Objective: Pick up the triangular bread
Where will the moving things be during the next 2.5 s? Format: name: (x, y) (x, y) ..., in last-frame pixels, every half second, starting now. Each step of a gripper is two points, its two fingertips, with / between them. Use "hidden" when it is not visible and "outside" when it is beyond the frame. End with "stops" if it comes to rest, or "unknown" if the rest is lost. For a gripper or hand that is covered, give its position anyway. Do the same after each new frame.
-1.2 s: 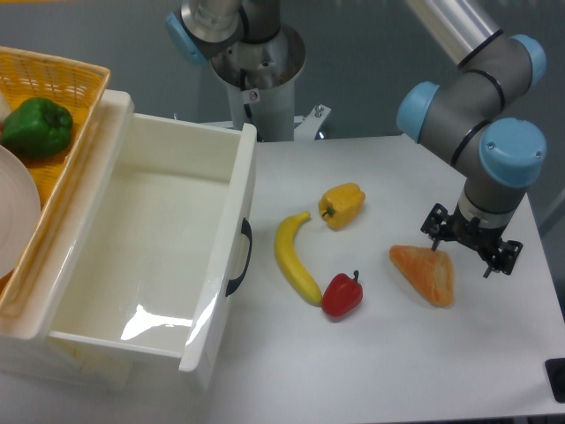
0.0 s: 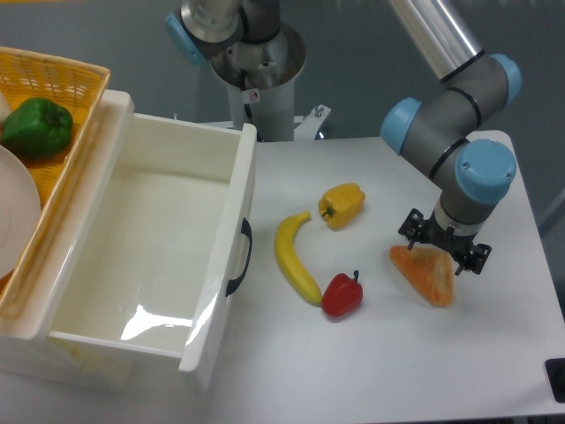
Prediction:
triangular bread: (427, 273) (427, 273) (429, 273) (434, 271) (447, 266) (464, 265)
gripper: (457, 267)/(414, 244) (455, 269)/(413, 248) (439, 262)/(413, 249) (435, 258)/(432, 256) (437, 245)/(434, 243) (468, 253)/(463, 250)

